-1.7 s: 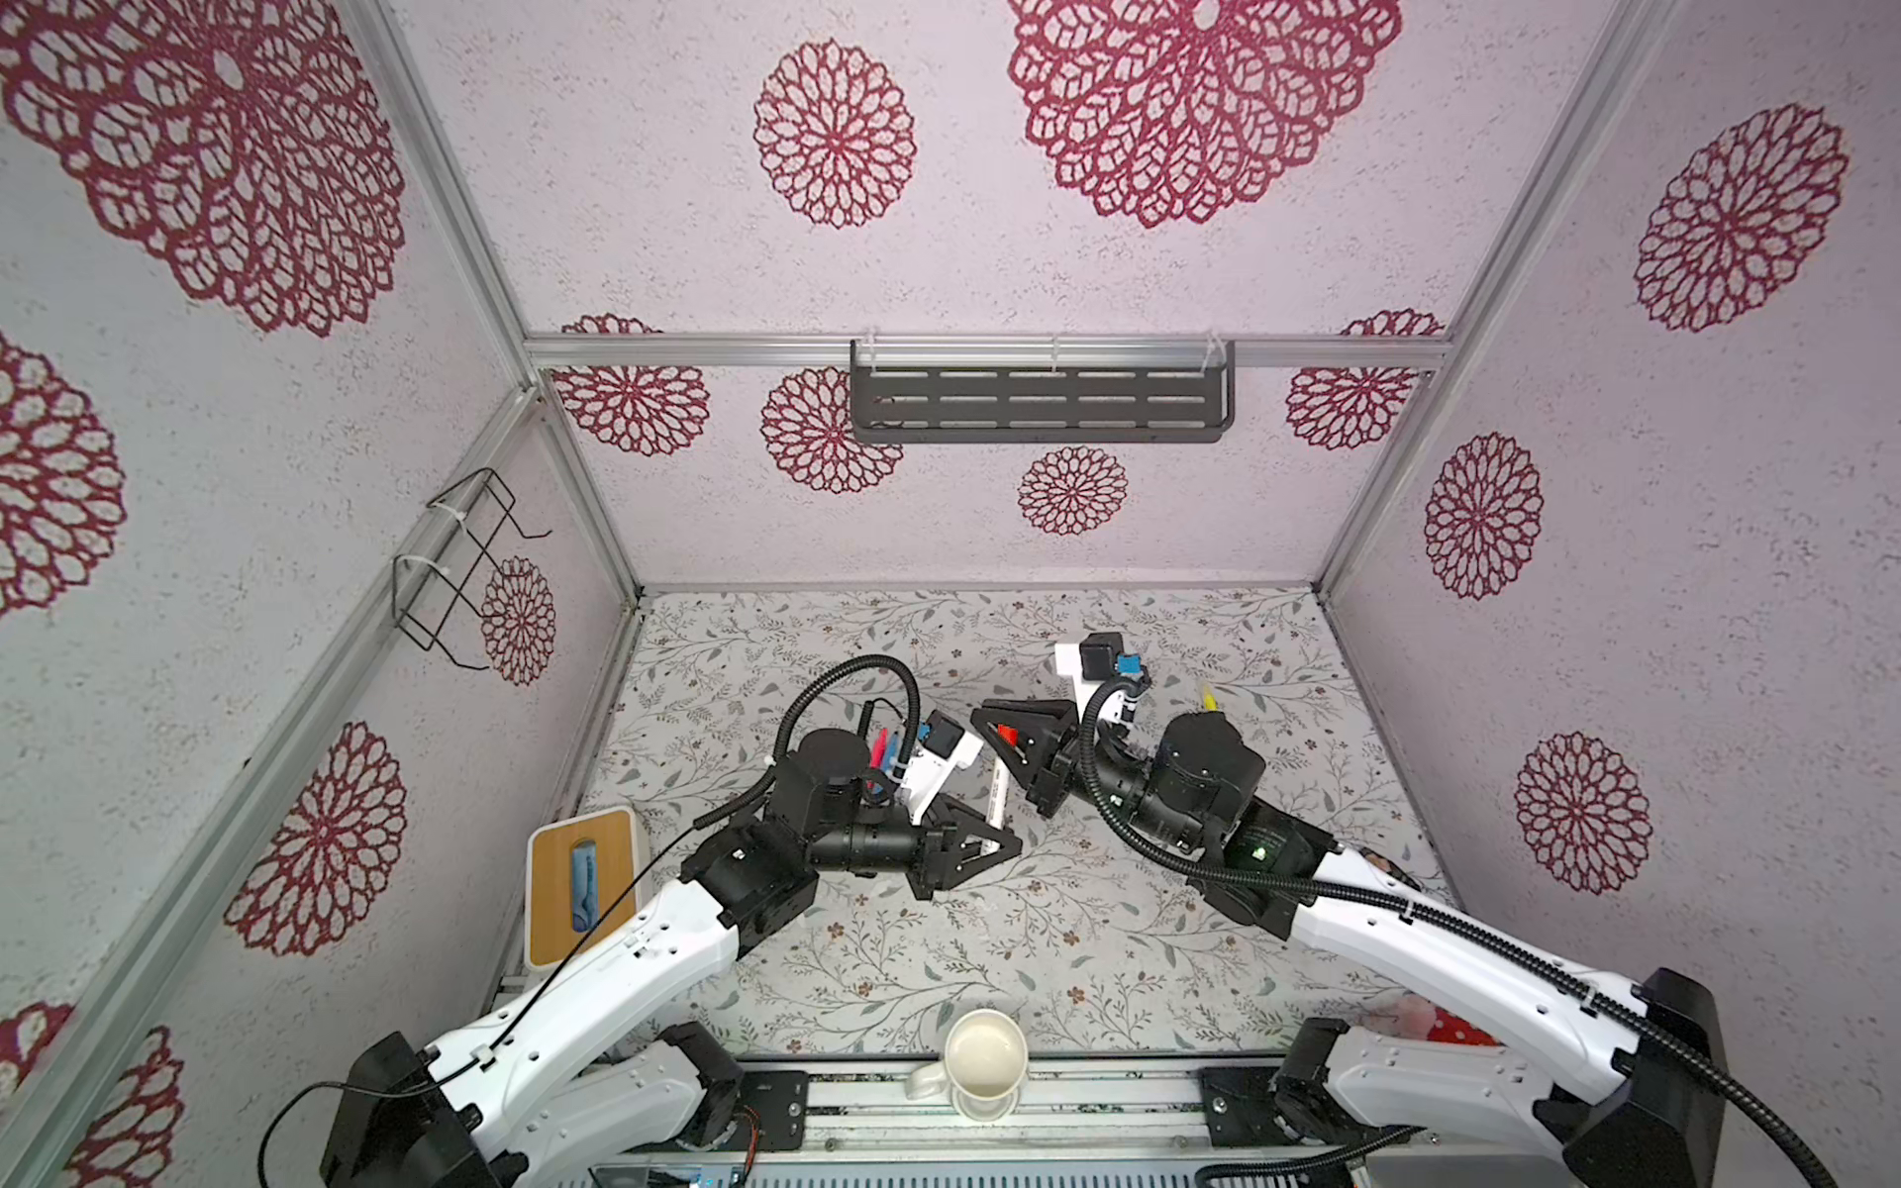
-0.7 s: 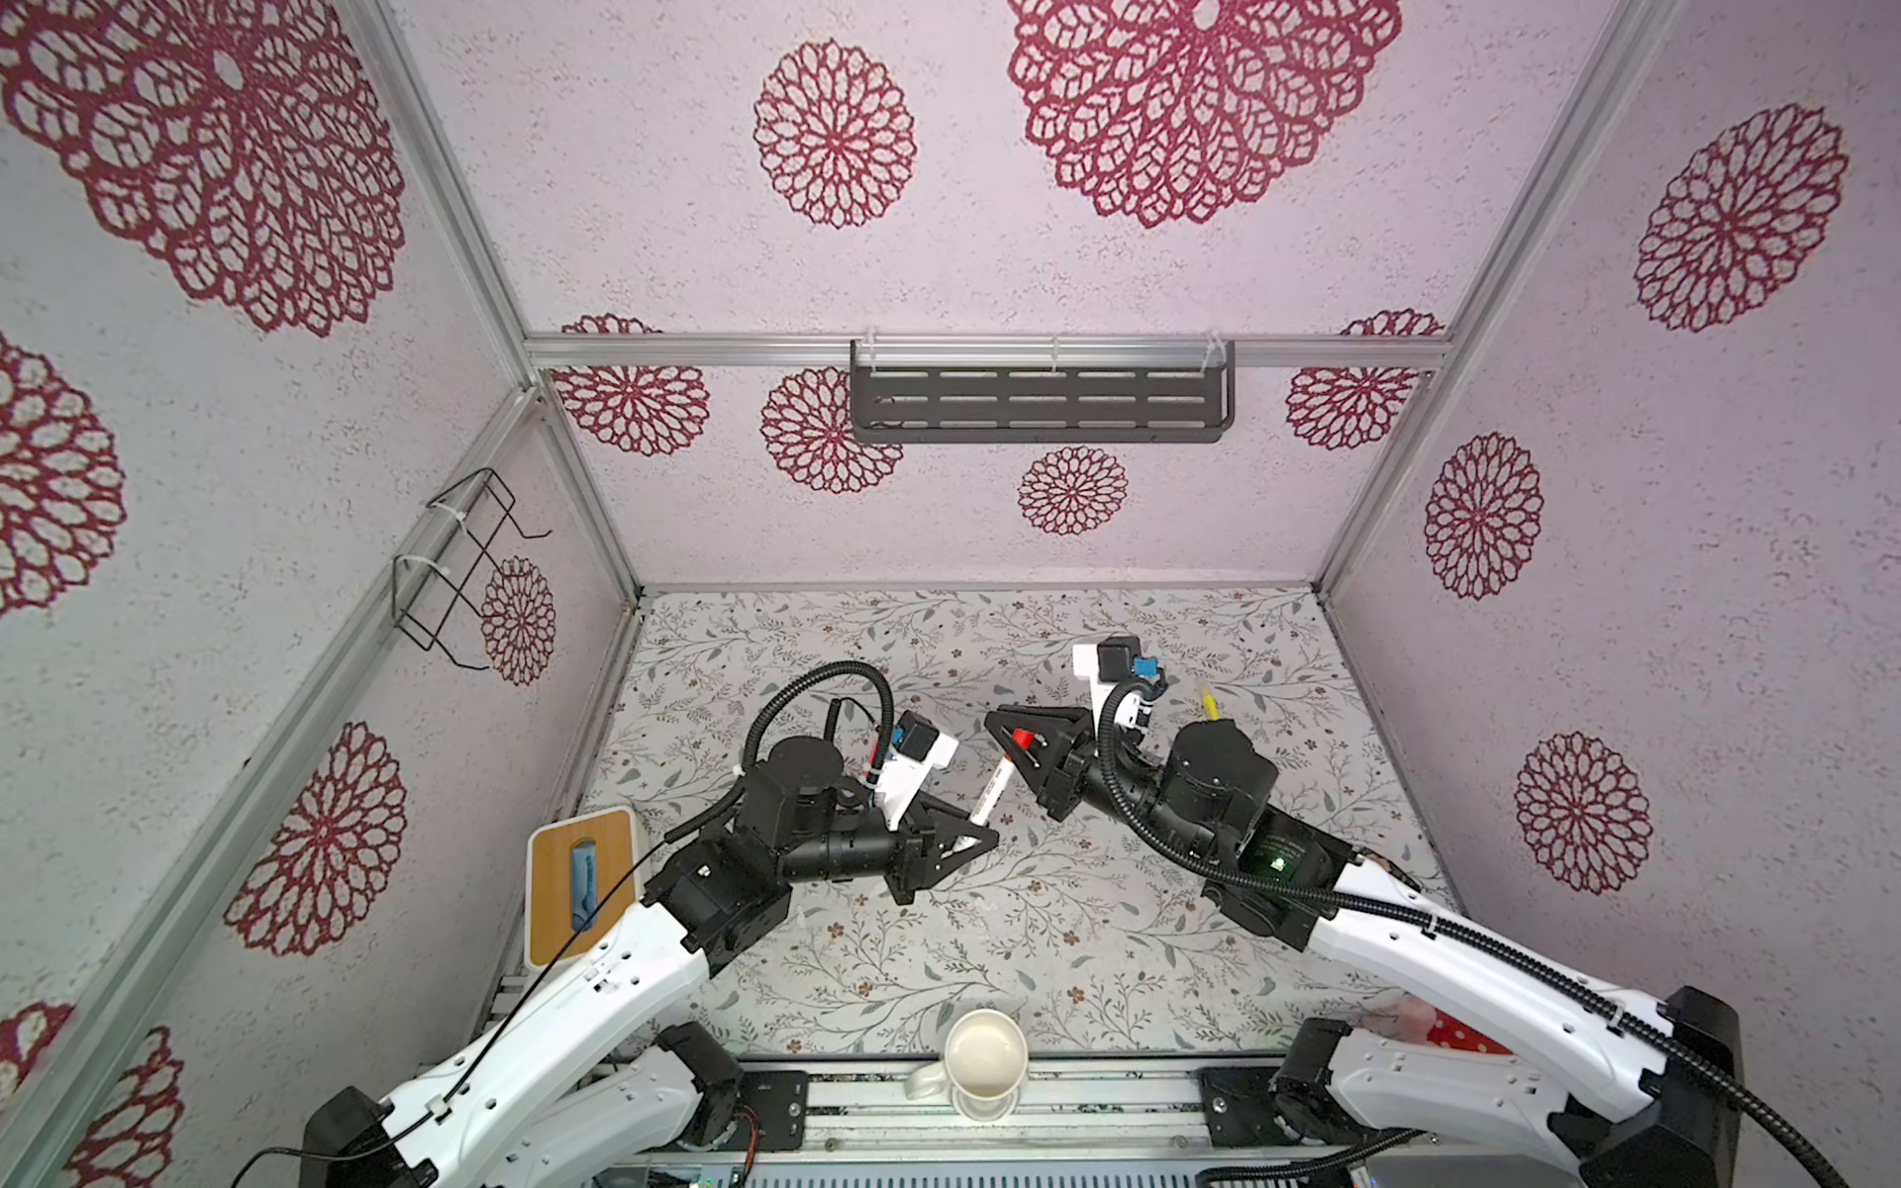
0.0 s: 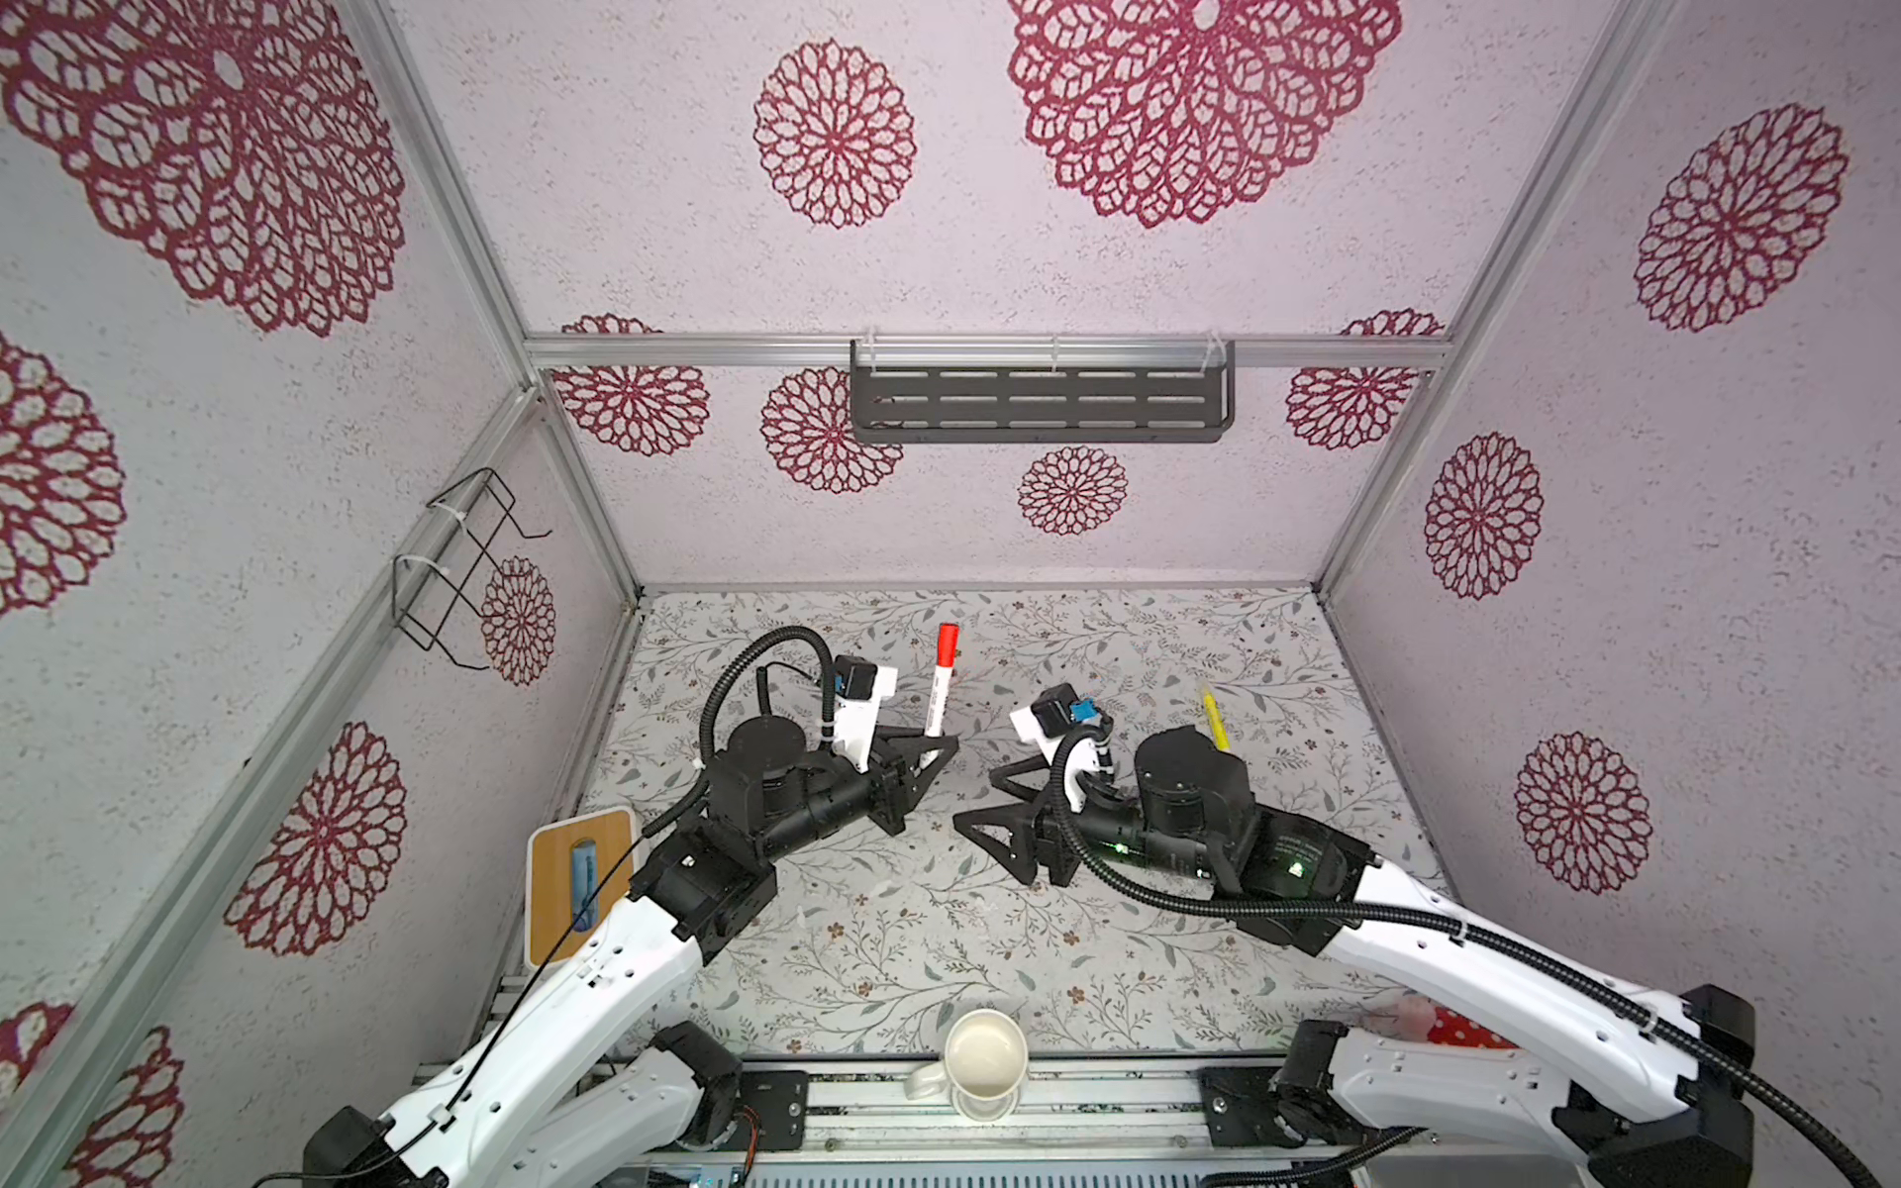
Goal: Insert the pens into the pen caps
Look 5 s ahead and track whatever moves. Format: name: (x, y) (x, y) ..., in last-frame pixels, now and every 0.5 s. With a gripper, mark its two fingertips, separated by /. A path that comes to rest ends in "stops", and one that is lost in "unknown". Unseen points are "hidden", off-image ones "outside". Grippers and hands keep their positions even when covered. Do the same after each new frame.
white marker pen: (939, 698) (945, 706) (950, 714) (956, 722) (973, 727) (979, 728) (982, 730) (991, 728) (1018, 722) (1069, 708) (1140, 686)
red pen cap: (947, 644) (952, 652) (957, 660) (962, 668) (979, 677) (985, 678) (991, 680) (1002, 677) (1032, 667) (1085, 648) (1156, 627)
robot's left gripper: (946, 739)/(956, 745) (940, 731)/(952, 737) (953, 747)/(965, 753) (965, 756)/(978, 762) (981, 764)/(993, 770) (987, 764)/(1000, 770) (990, 766)/(1003, 773) (987, 765)/(1010, 777) (982, 763)/(1016, 782) (953, 752)/(1003, 773) (944, 750)/(996, 769)
robot's right gripper: (957, 818)/(990, 776) (994, 801)/(1029, 764) (994, 751)/(1024, 728) (972, 740)/(992, 726) (965, 735)/(982, 722) (968, 729)/(981, 719) (973, 730)/(980, 725) (979, 728)/(986, 724) (1006, 714)/(1013, 711) (1056, 697)/(1065, 694) (1139, 672)/(1150, 672)

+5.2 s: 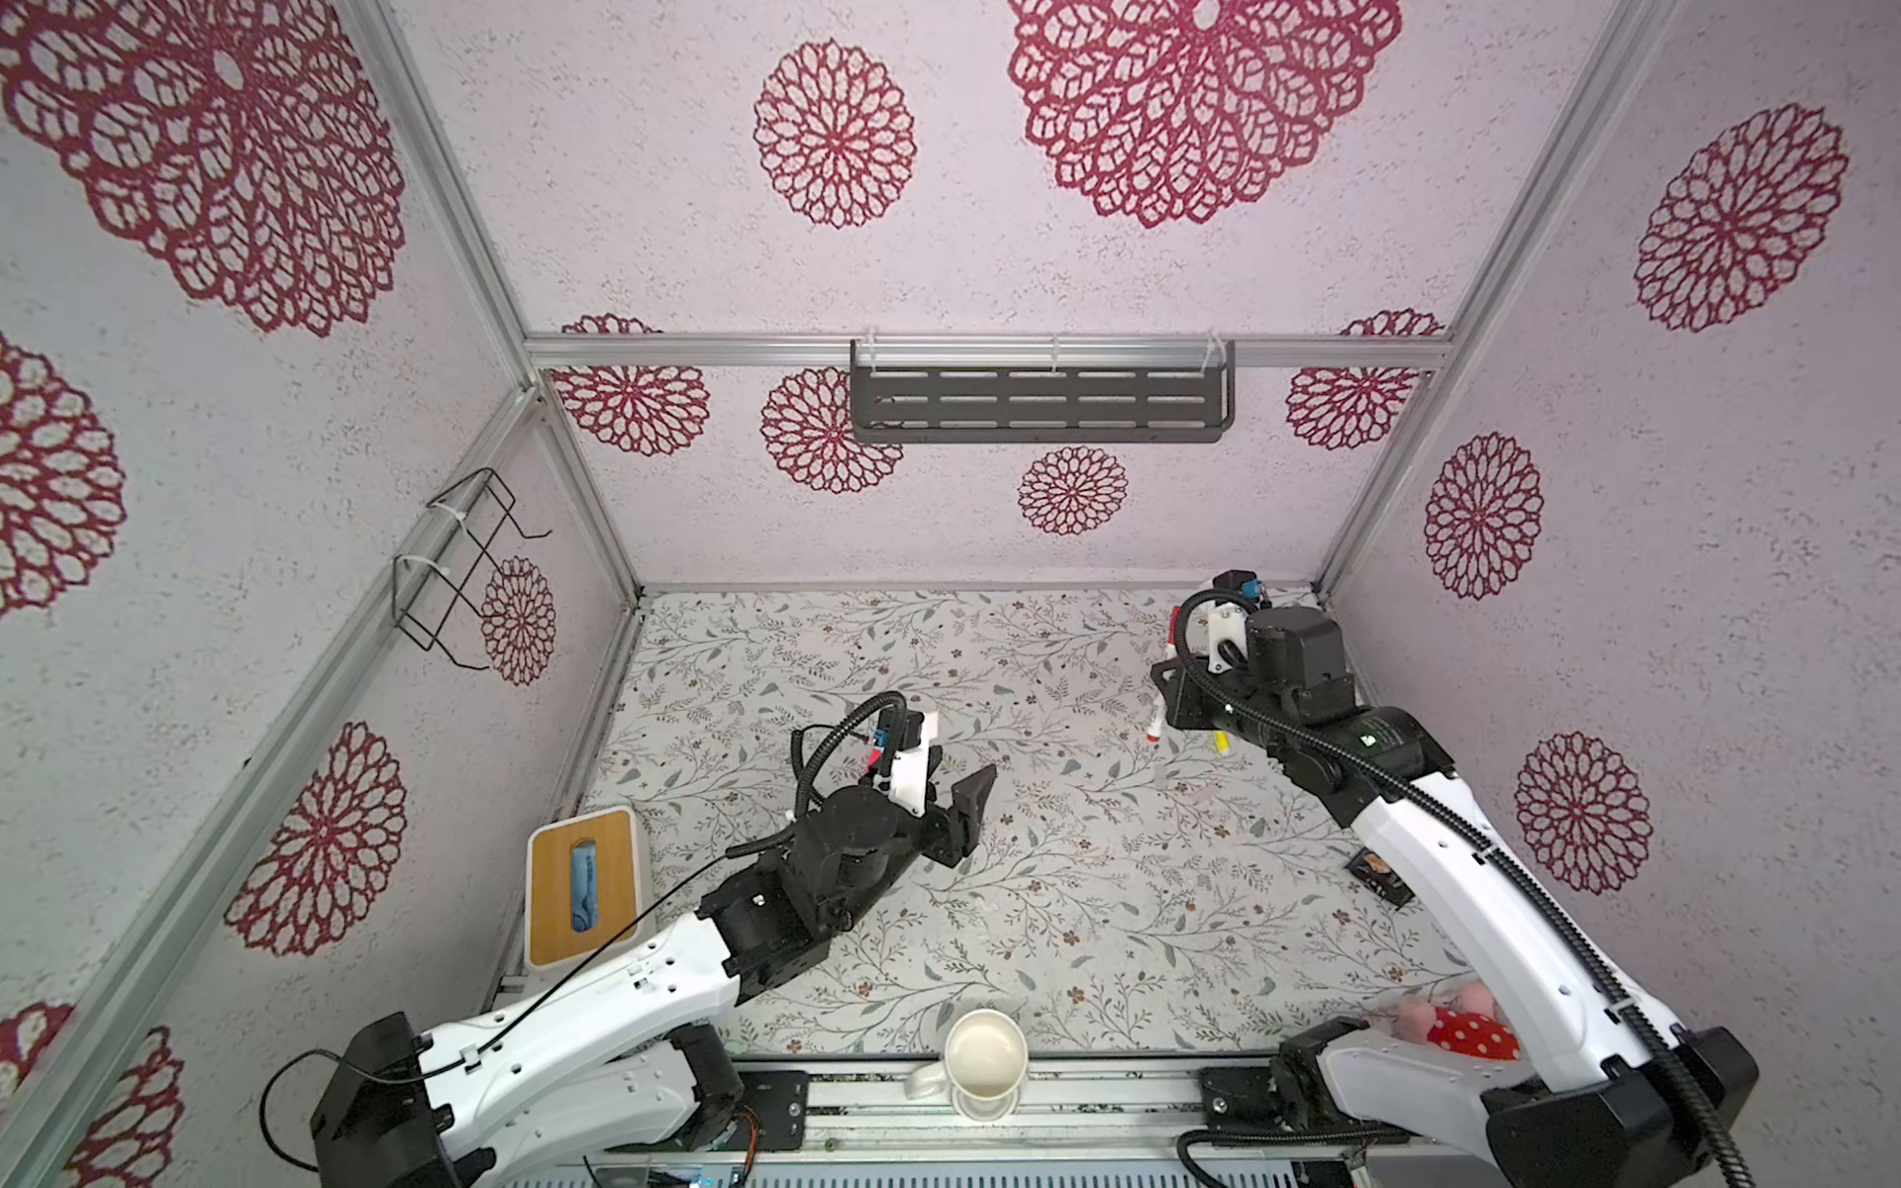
white marker pen: (1164, 686) (1180, 699) (1186, 707) (1192, 716) (1198, 721) (1204, 724) (1206, 725) (1206, 725) (1206, 725) hidden hidden
robot's left gripper: (943, 754)/(994, 772) (935, 762)/(985, 779) (922, 772)/(972, 788) (911, 776)/(960, 791) (909, 780)/(958, 794) (903, 778)/(953, 792) (903, 778)/(953, 792) (901, 780)/(951, 794) (899, 778)/(951, 791) (872, 775)/(921, 775) (837, 784)/(875, 774)
robot's right gripper: (1158, 671)/(1170, 671) (1173, 683)/(1186, 684) (1172, 685)/(1184, 685) (1186, 695)/(1197, 694) (1189, 713)/(1200, 712) (1200, 721)/(1211, 719) (1204, 707)/(1215, 705) (1194, 709)/(1215, 704) (1183, 677)/(1208, 673) (1137, 684)/(1162, 682) (1131, 725)/(1157, 725)

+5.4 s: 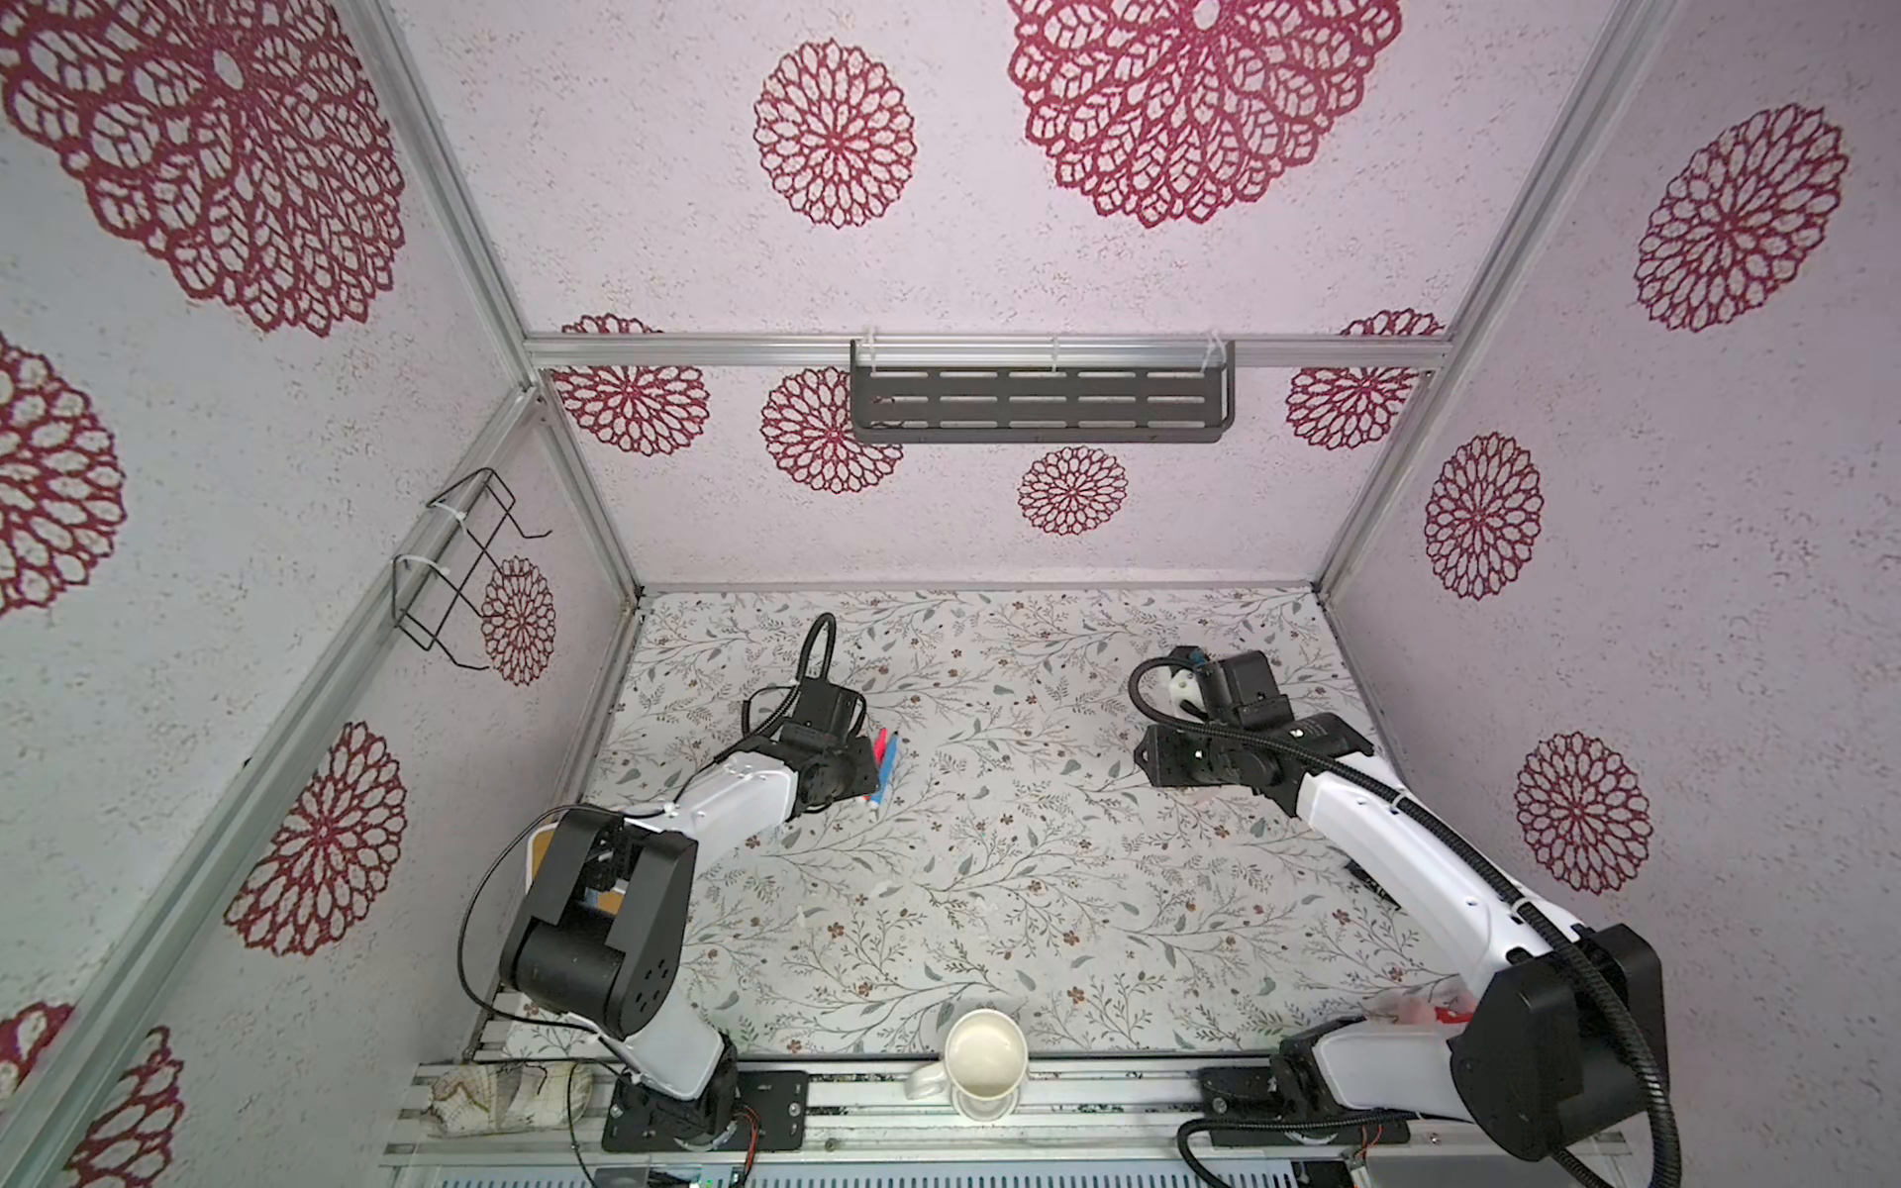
pink highlighter pen: (876, 763) (876, 763) (876, 763) (878, 766) (879, 769) (879, 769) (874, 767) (897, 758) (934, 756) (962, 761) (978, 766)
robot's left gripper: (840, 777)/(871, 769) (846, 779)/(872, 773) (848, 777)/(871, 772) (860, 777)/(883, 774) (862, 779)/(880, 777) (864, 777)/(875, 776) (859, 774)/(870, 773) (889, 775)/(900, 775) (929, 773)/(939, 775) (955, 778)/(964, 781) (971, 782)/(980, 785)
robot's right gripper: (1137, 756)/(1163, 755) (1137, 756)/(1164, 756) (1140, 754)/(1166, 754) (1145, 756)/(1172, 756) (1148, 756)/(1175, 756) (1149, 754)/(1177, 754) (1144, 755)/(1171, 756) (1104, 762)/(1127, 762) (1075, 765)/(1094, 764) (1049, 765)/(1068, 764) (1018, 767)/(1037, 763)

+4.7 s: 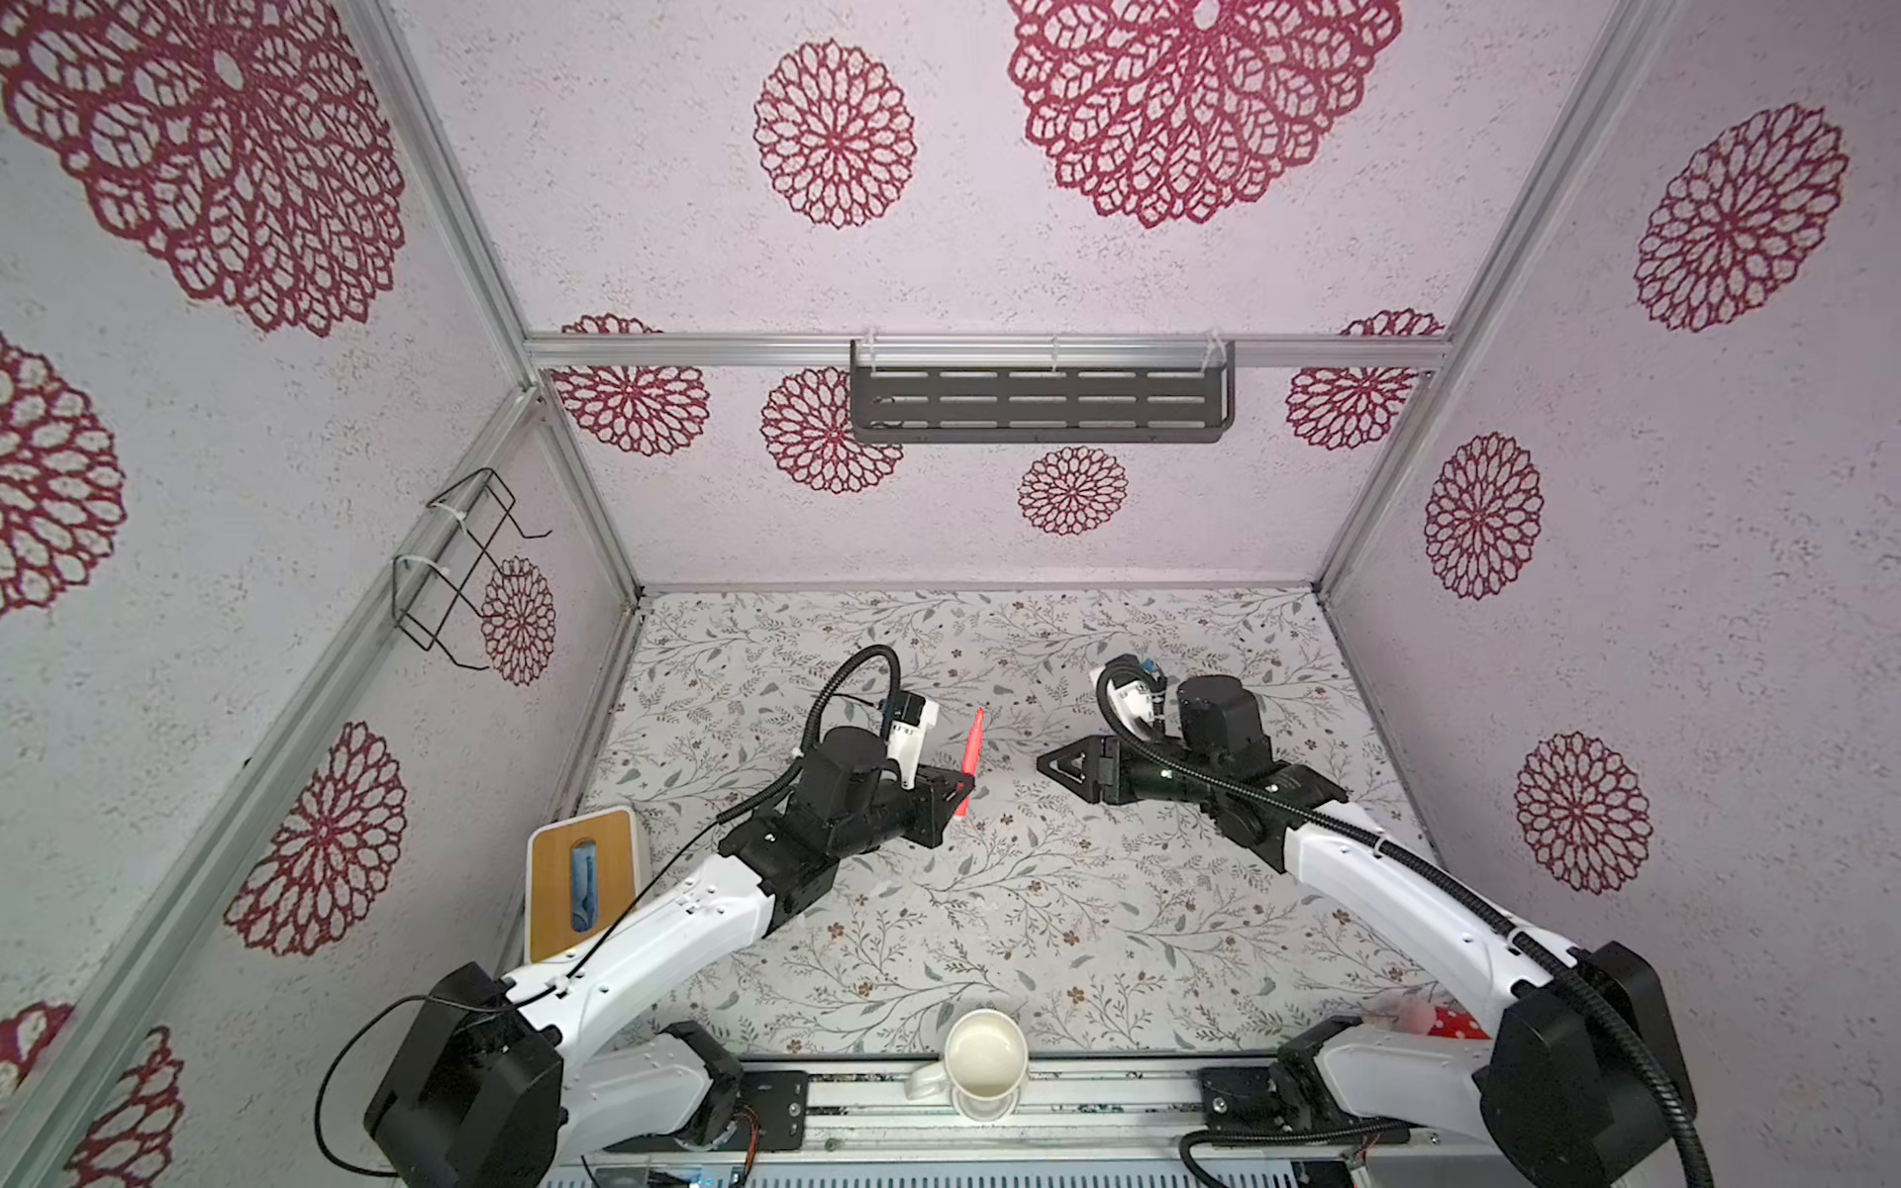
robot's left gripper: (963, 782)/(972, 785) (975, 785)/(984, 788) (987, 788)/(996, 791) (991, 788)/(1000, 791) (989, 784)/(1007, 792) (998, 789)/(1026, 801) (999, 794)/(1021, 803) (1003, 798)/(1014, 802) (1003, 798)/(1013, 802) (997, 800)/(1007, 804) (985, 810)/(995, 814)
robot's right gripper: (1038, 763)/(1057, 762) (1007, 762)/(1026, 758) (987, 761)/(1004, 757) (982, 761)/(993, 758) (982, 761)/(987, 759) (980, 754)/(986, 753) (982, 757)/(988, 756) (983, 751)/(989, 750) (982, 752)/(992, 750) (1000, 750)/(1024, 743) (1126, 707)/(1191, 723)

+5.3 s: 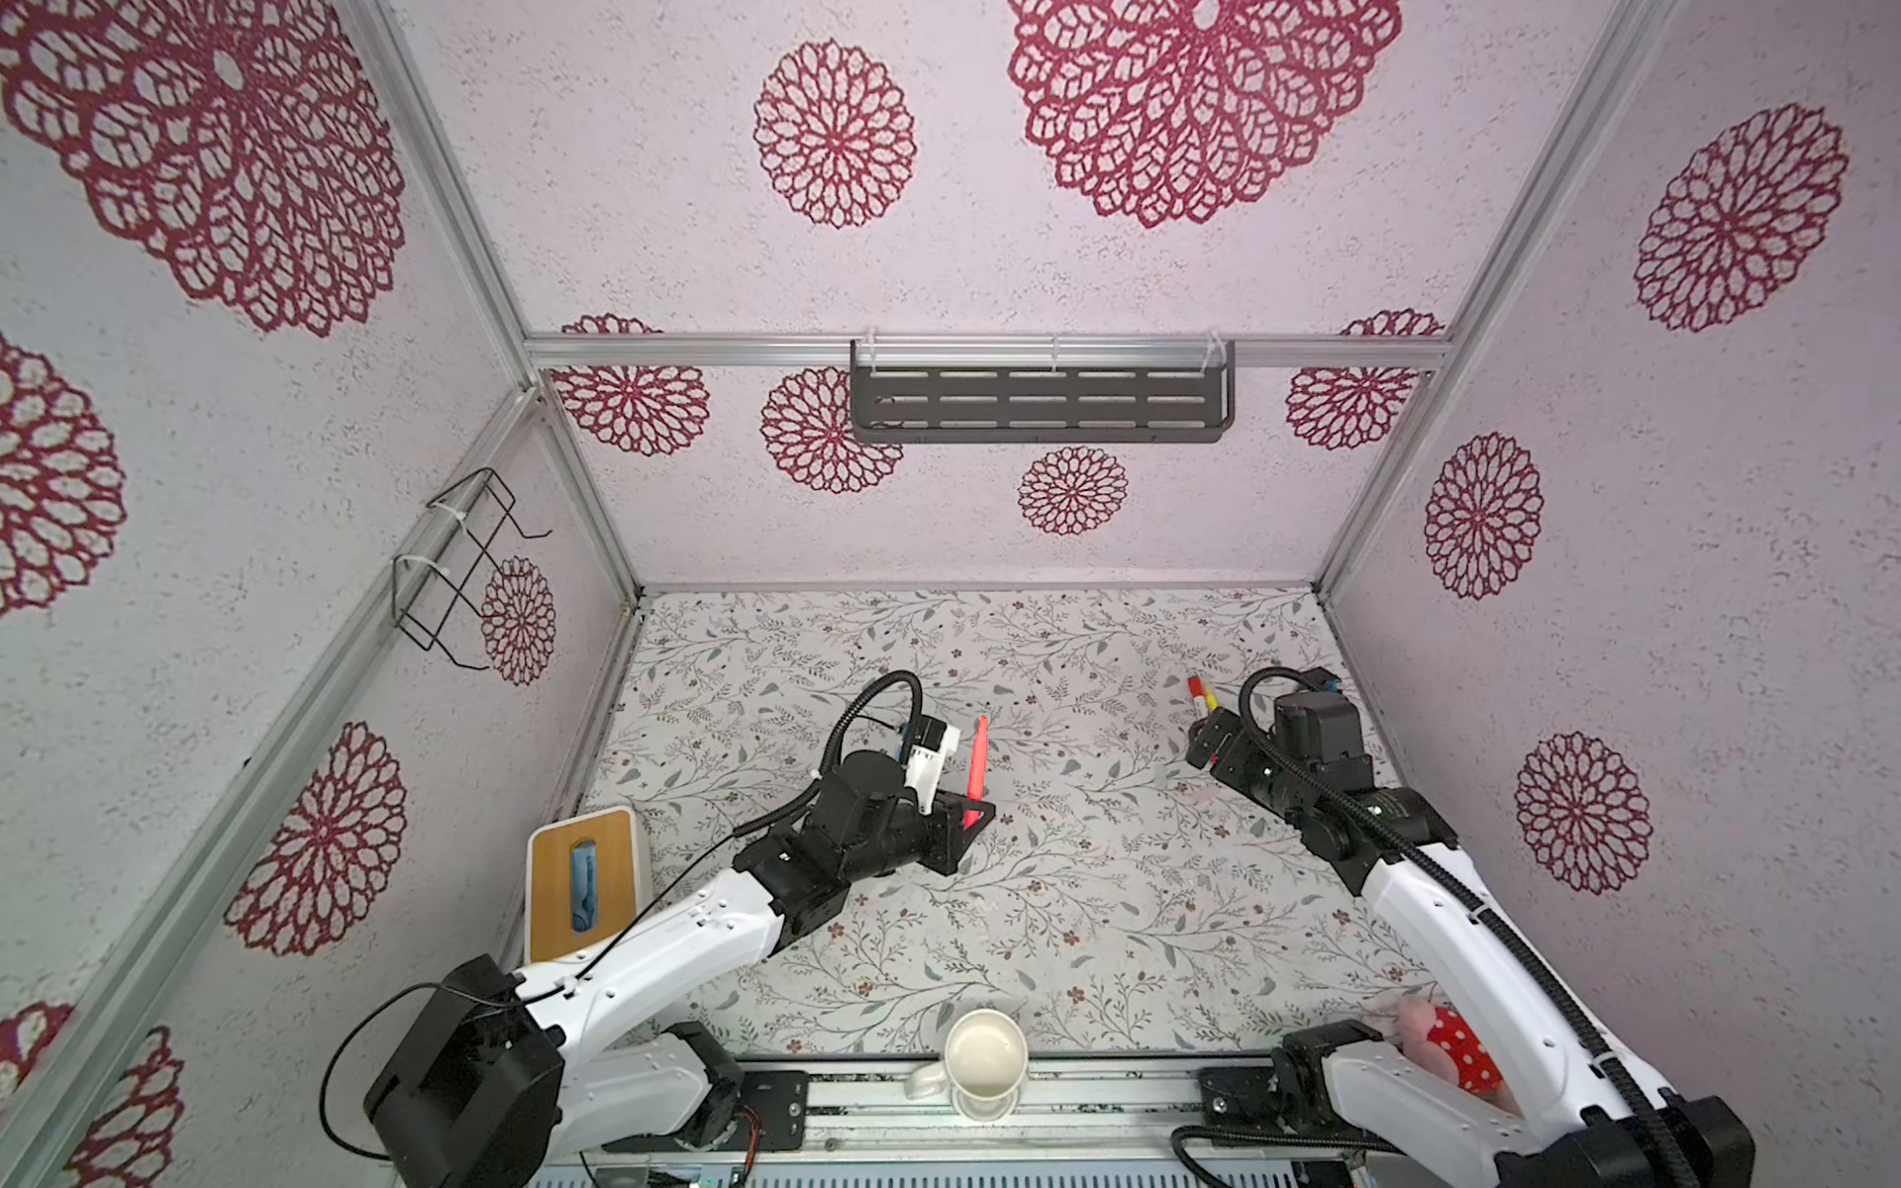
pink highlighter pen: (977, 769) (974, 766) (968, 767) (955, 770) (950, 772) stops
translucent pink pen cap: (1221, 796) (1221, 796) (1221, 796) (1221, 796) (1221, 796) (1221, 796) (1221, 796) (1221, 796) (1220, 795) (1218, 793) (1190, 763)
robot's left gripper: (982, 808)/(992, 812) (978, 804)/(989, 808) (976, 804)/(987, 808) (961, 808)/(971, 811) (957, 808)/(967, 811) stops
robot's right gripper: (1196, 729)/(1262, 769) (1197, 768)/(1260, 815) (1225, 754)/(1281, 807) (1206, 767)/(1254, 816) (1199, 774)/(1235, 812) (1200, 773)/(1230, 805) (1201, 778)/(1225, 802) (1202, 783)/(1221, 802) (1209, 791)/(1216, 798) (1205, 789)/(1212, 796) (1190, 755)/(1198, 761)

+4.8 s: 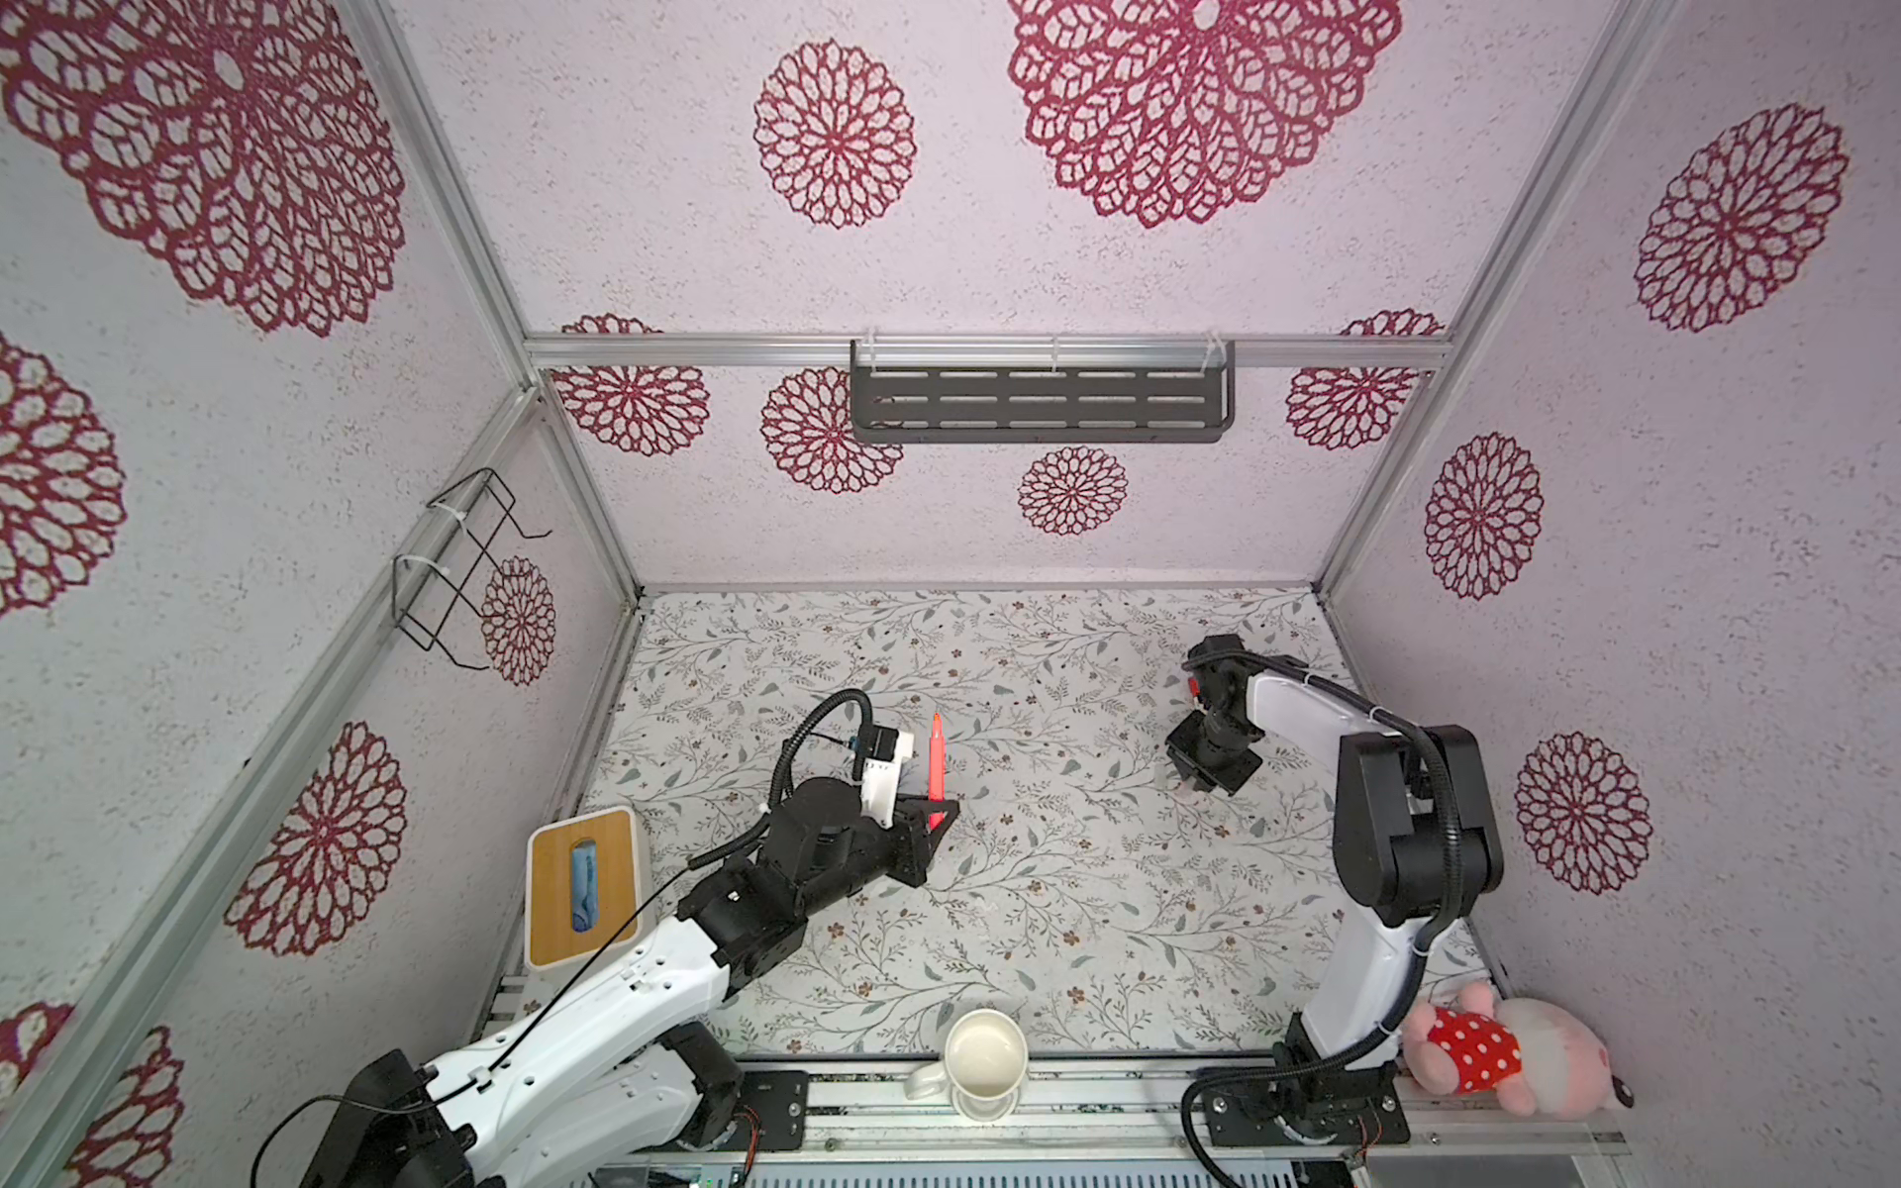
pink highlighter pen: (936, 769) (939, 769) (956, 775) (988, 784) (1012, 785) (1024, 781) stops
translucent pink pen cap: (1197, 784) (1179, 731) (1123, 665) (1087, 663) (1062, 669) (1051, 681) (1046, 689) (1040, 701) (1034, 710) (1036, 717) (1040, 725)
robot's left gripper: (944, 804)/(955, 808) (946, 805)/(957, 808) (965, 815)/(975, 819) (993, 825)/(1003, 829) (1024, 828)/(1032, 835) (1031, 825)/(1039, 832) stops
robot's right gripper: (1191, 778)/(1199, 785) (1173, 718)/(1181, 724) (1123, 659)/(1129, 663) (1093, 646)/(1098, 648) (1058, 669)/(1062, 668) (1055, 672)/(1058, 671) (1048, 678)/(1051, 676) (1041, 690)/(1044, 688) (1035, 701)/(1038, 699) (1034, 709)/(1036, 705) (1035, 716)/(1036, 711)

